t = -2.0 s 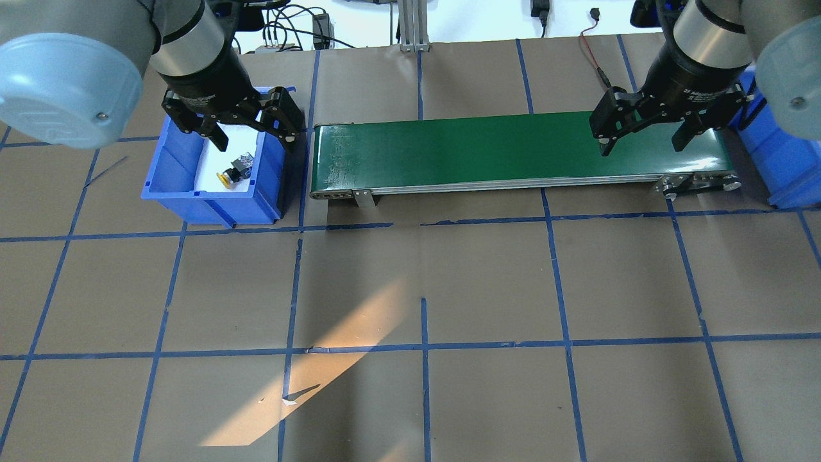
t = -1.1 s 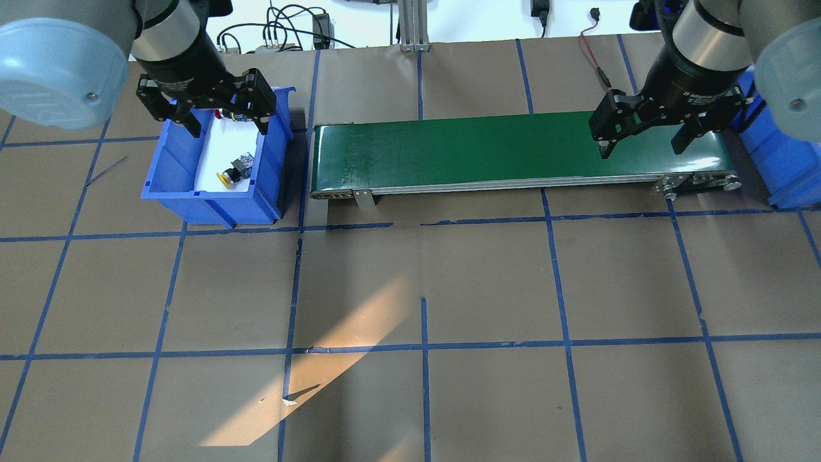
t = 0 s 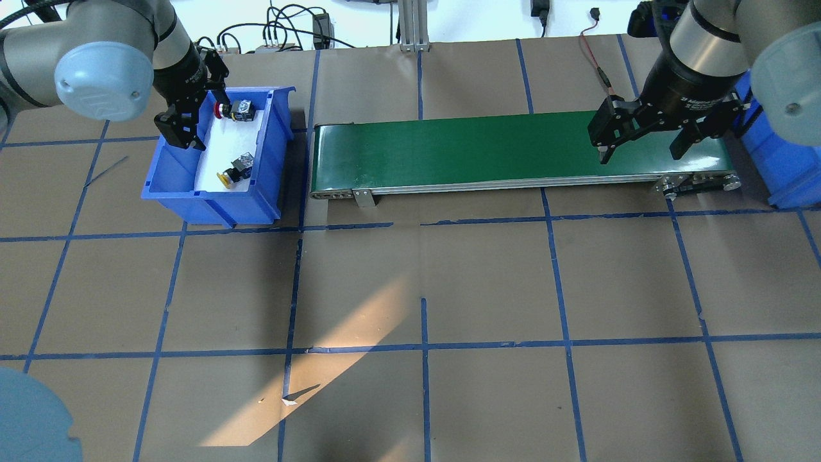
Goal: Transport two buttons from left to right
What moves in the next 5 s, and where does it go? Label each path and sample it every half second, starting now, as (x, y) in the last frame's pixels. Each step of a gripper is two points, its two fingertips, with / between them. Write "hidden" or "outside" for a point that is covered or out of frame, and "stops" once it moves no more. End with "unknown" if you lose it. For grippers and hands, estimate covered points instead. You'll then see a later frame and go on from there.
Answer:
yellow push button: (236, 171) (236, 171) (236, 171) (236, 171) (234, 161) (216, 141) (221, 115) (251, 111) (290, 122) (316, 132) (336, 142)
robot's left gripper: (200, 146)/(223, 104) (220, 151)/(222, 111) (237, 163)/(230, 127) (249, 177)/(241, 143) (249, 168)/(245, 151) (233, 153)/(229, 135) (231, 121)/(233, 101) (275, 122)/(290, 105) (294, 136)/(316, 128) (306, 144)/(329, 142) (333, 149)/(354, 149)

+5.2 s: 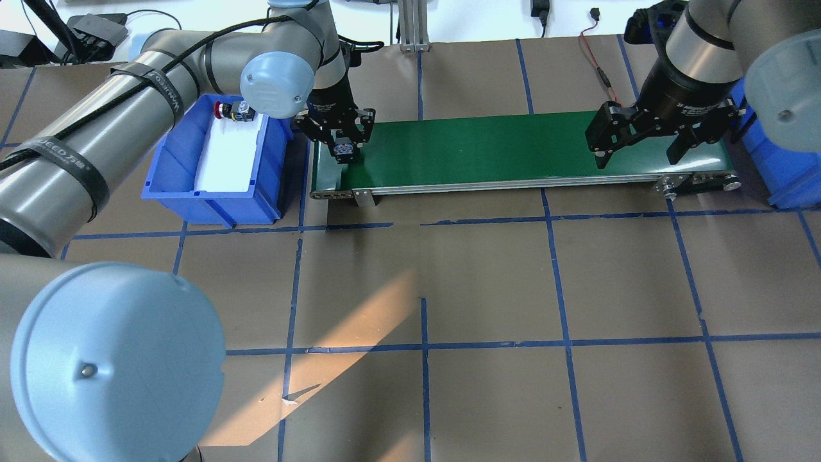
yellow push button: (343, 145) (346, 153) (351, 157) (358, 157) (364, 156) (371, 156) (377, 155) (384, 155) (391, 154) (396, 154) (402, 154)
robot's left gripper: (335, 153)/(356, 153) (338, 162)/(359, 163) (324, 154)/(367, 155) (287, 127)/(336, 118) (230, 111)/(270, 80) (192, 113)/(218, 77) (193, 119)/(203, 81) (204, 115)/(205, 78) (213, 119)/(215, 85) (219, 127)/(221, 94) (222, 134)/(224, 101)

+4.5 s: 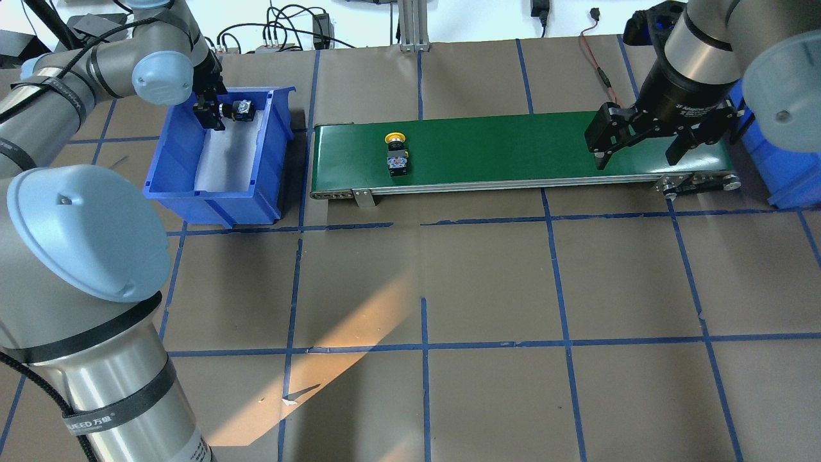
yellow push button: (396, 154) (402, 154) (408, 154) (414, 153) (421, 153) (427, 153) (434, 152) (441, 151) (447, 151) (454, 151) (461, 151)
red push button: (235, 110) (235, 111) (235, 112) (235, 114) (232, 108) (229, 91) (277, 96) (308, 114) (328, 136) (336, 149) (336, 154)
robot's left gripper: (219, 127)/(221, 94) (222, 134)/(224, 101) (224, 140)/(228, 108) (227, 140)/(229, 119) (226, 131)/(227, 116) (217, 112)/(220, 95) (266, 116)/(271, 99) (304, 133)/(315, 117) (320, 143)/(339, 135) (325, 145)/(345, 146) (329, 147)/(347, 151)

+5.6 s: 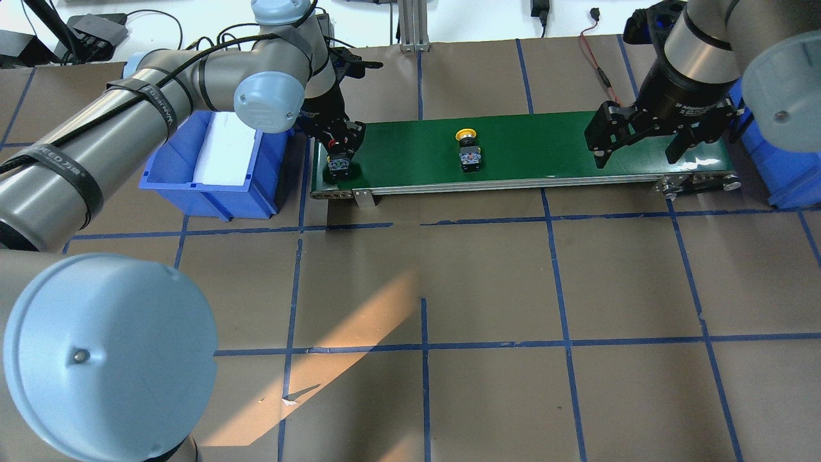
yellow push button: (468, 150) (475, 150) (482, 149) (488, 149) (495, 148) (502, 148) (509, 148) (516, 148) (523, 148) (530, 147) (537, 146)
red push button: (337, 157) (347, 159) (355, 161) (362, 162) (369, 162) (377, 162) (383, 161) (389, 160) (396, 160) (403, 159) (410, 159)
robot's left gripper: (333, 151)/(350, 156) (335, 147)/(353, 153) (324, 138)/(364, 149) (295, 126)/(345, 131) (230, 171)/(290, 169) (197, 201)/(261, 196) (192, 198)/(258, 193) (198, 197)/(263, 191) (185, 161)/(252, 156) (166, 175)/(235, 172) (191, 173)/(256, 168)

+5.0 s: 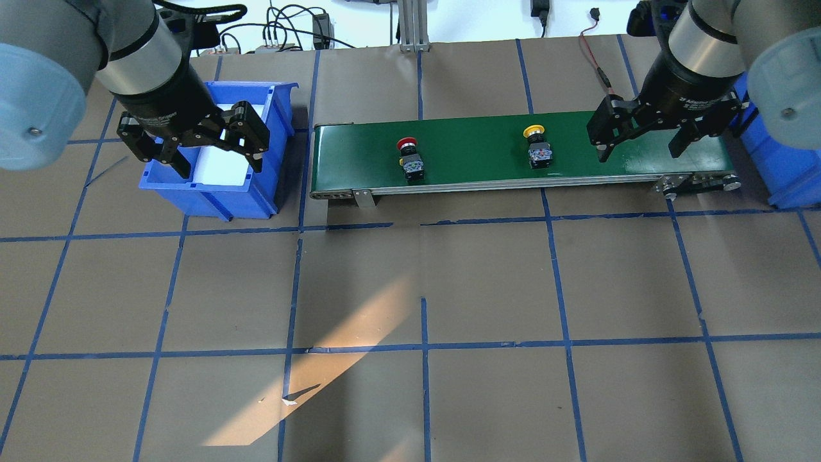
yellow push button: (538, 146) (546, 146) (552, 145) (559, 145) (566, 145) (573, 145) (580, 144) (587, 143) (596, 141) (606, 139) (650, 131)
red push button: (410, 159) (418, 158) (424, 158) (430, 157) (437, 157) (444, 157) (451, 157) (458, 156) (465, 156) (472, 156) (479, 155)
robot's right gripper: (603, 157)/(670, 152) (603, 157)/(670, 153) (615, 144)/(679, 139) (651, 127)/(709, 123) (637, 138)/(691, 135) (619, 141)/(669, 137) (607, 136)/(656, 131) (592, 136)/(640, 132) (578, 148)/(624, 143) (590, 153)/(612, 151) (633, 138)/(654, 134)

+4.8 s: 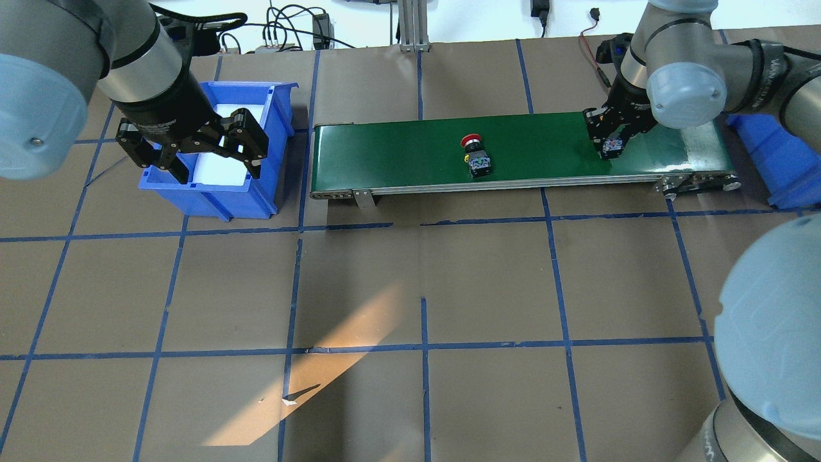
yellow push button: (611, 137) (695, 125) (780, 112) hidden (820, 95) hidden hidden hidden hidden hidden hidden
red push button: (476, 155) (482, 155) (488, 154) (495, 154) (503, 154) (509, 153) (516, 153) (524, 153) (531, 152) (538, 151) (541, 151)
robot's right gripper: (601, 146)/(622, 144) (686, 131)/(709, 127) (788, 122)/(812, 118) outside outside outside outside (754, 114)/(809, 113) (663, 102)/(719, 101) (622, 118)/(672, 116) (602, 136)/(649, 133)

